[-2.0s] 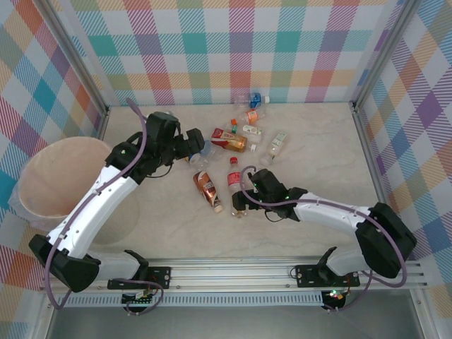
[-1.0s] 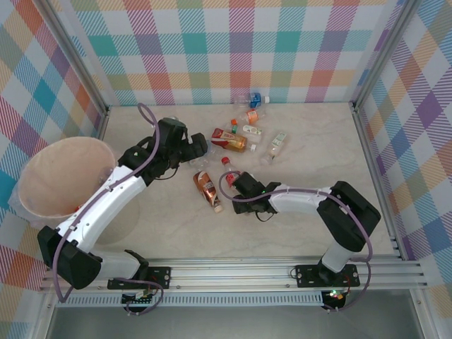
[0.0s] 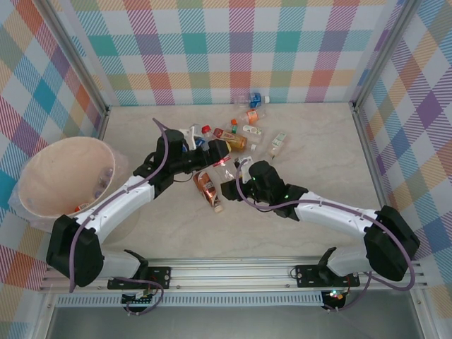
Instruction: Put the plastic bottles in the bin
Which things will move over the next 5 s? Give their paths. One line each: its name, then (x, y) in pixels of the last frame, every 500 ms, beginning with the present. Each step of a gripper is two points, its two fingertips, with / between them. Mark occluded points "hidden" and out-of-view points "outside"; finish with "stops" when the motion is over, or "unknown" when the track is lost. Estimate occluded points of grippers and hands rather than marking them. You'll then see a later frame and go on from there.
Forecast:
cola bottle with red cap and label: (220, 158) (220, 154) (196, 147) (171, 141) (146, 134) (113, 142) (80, 150) (71, 165) (82, 181) (86, 187) (85, 188)
robot's left gripper: (214, 156)/(229, 148) (221, 153)/(231, 146) (211, 148)/(220, 142) (184, 136)/(195, 129) (139, 127)/(153, 120) (68, 126)/(88, 117) (54, 150)/(72, 139) (36, 180)/(54, 168) (22, 197)/(44, 177) (35, 181)/(58, 155) (104, 144)/(128, 125)
robot's right gripper: (222, 185)/(233, 180) (220, 181)/(232, 176) (217, 182)/(236, 170) (238, 167)/(262, 161) (251, 165)/(276, 167) stops

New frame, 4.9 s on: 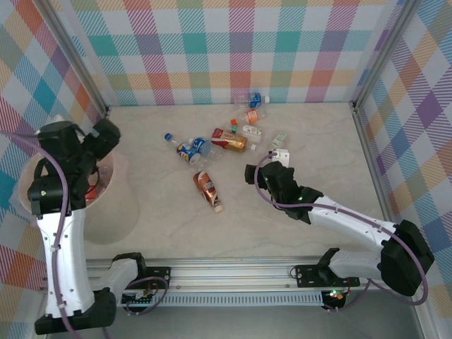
brown coffee bottle: (208, 191) (208, 191) (208, 191) (206, 192) (206, 189) (204, 177) (189, 158) (157, 142) (120, 151) (84, 160) (75, 176)
robot's left gripper: (85, 150)/(108, 128) (154, 139)/(181, 127) (181, 171)/(206, 162) (192, 190)/(213, 180) (196, 188)/(209, 183) (199, 171)/(211, 166) (182, 145)/(196, 141) (136, 123)/(154, 118) (64, 139)/(83, 127) (45, 154)/(63, 141) (41, 160)/(61, 142)
robot's right gripper: (252, 166)/(278, 168) (252, 166)/(278, 168) (254, 165)/(279, 168) (254, 166)/(279, 169) (254, 166)/(279, 170) (251, 163)/(275, 167) (247, 161)/(271, 165) (248, 160)/(272, 163) (245, 161)/(269, 164) stops

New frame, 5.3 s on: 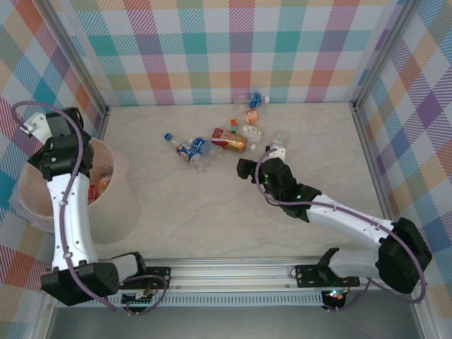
Pepsi bottle with blue cap: (186, 152) (186, 152) (186, 152) (186, 152) (186, 152) (186, 152) (186, 152) (184, 155) (180, 156) (180, 147) (174, 136)
robot's left gripper: (39, 158)/(65, 134) (64, 147)/(91, 125) (108, 125)/(137, 109) (164, 120)/(192, 110) (180, 132)/(204, 123) (168, 146)/(189, 135) (168, 153)/(183, 141) (171, 157)/(183, 148) (170, 157)/(180, 151) (171, 141)/(182, 135) (170, 126)/(182, 122)
robot's right gripper: (243, 160)/(267, 163) (243, 160)/(267, 163) (243, 160)/(267, 163) (246, 159)/(271, 162) (254, 161)/(278, 165) (257, 163)/(281, 166) (257, 164)/(282, 168) (257, 164)/(282, 168) (256, 164)/(281, 168) (243, 167)/(266, 164) (231, 173)/(253, 165)

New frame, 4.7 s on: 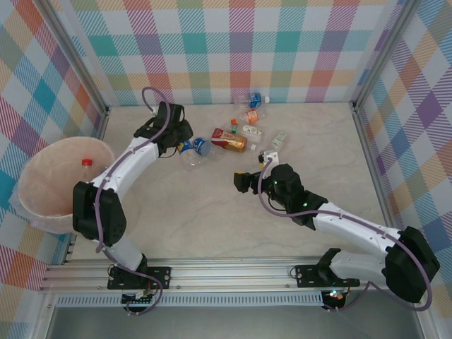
Pepsi bottle with blue cap: (181, 142) (170, 131) (134, 118) (101, 119) (71, 144) (78, 162) (97, 182) (97, 182) (97, 182) hidden (97, 182)
robot's left gripper: (174, 135)/(186, 130) (163, 121)/(176, 117) (133, 101)/(147, 97) (79, 99)/(98, 92) (53, 134)/(70, 128) (63, 158)/(81, 153) (62, 160)/(95, 149) (75, 151)/(105, 136) (113, 136)/(136, 121) (160, 128)/(183, 119) (158, 132)/(182, 125)
robot's right gripper: (236, 172)/(259, 165) (227, 174)/(249, 165) (223, 174)/(244, 163) (223, 172)/(244, 161) (221, 171)/(242, 160) (220, 170)/(241, 159) (221, 170)/(243, 159) (223, 168)/(245, 159) (241, 163)/(264, 162) (261, 154)/(284, 160) (267, 143)/(288, 151)

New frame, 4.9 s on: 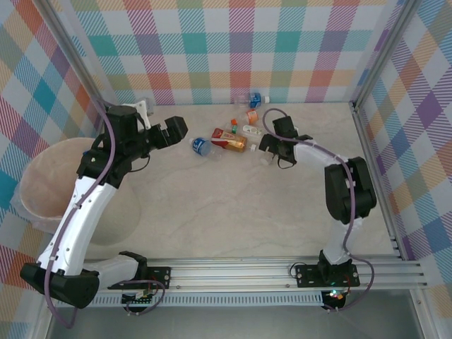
clear tea bottle with white and green label: (275, 147) (274, 147) (278, 151) (270, 151) (249, 154) (229, 156) (221, 150) (192, 137) hidden hidden hidden
robot's left gripper: (160, 132)/(184, 124) (156, 134)/(181, 126) (157, 135)/(181, 126) (182, 140)/(202, 131) (207, 145)/(224, 138) (216, 149)/(230, 143) (214, 145)/(226, 141) (182, 125)/(196, 122) (130, 106)/(150, 103) (41, 106)/(67, 97) (25, 159)/(45, 147)
robot's right gripper: (266, 145)/(288, 154) (265, 142)/(284, 148) (272, 148)/(284, 150) (257, 148)/(269, 146) (224, 163)/(232, 156) (213, 162)/(220, 153) (216, 172)/(227, 155) (238, 154)/(260, 140) (246, 147)/(271, 142) stops

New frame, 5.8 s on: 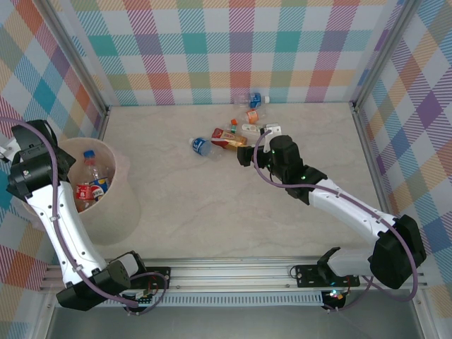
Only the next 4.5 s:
robot's left gripper: (25, 189)/(52, 163) (56, 171)/(84, 148) (94, 142)/(124, 125) (149, 126)/(177, 116) (181, 132)/(206, 122) (195, 150)/(214, 136) (193, 157)/(209, 142) (196, 157)/(209, 146) (197, 155)/(208, 148) (192, 144)/(204, 137)
robot's right gripper: (242, 147)/(267, 142) (246, 149)/(271, 146) (250, 148)/(276, 146) (263, 147)/(287, 147) (261, 151)/(283, 151) (265, 151)/(287, 154) (268, 156)/(291, 160) (271, 157)/(294, 161) (271, 157)/(294, 162) (265, 157)/(284, 156)

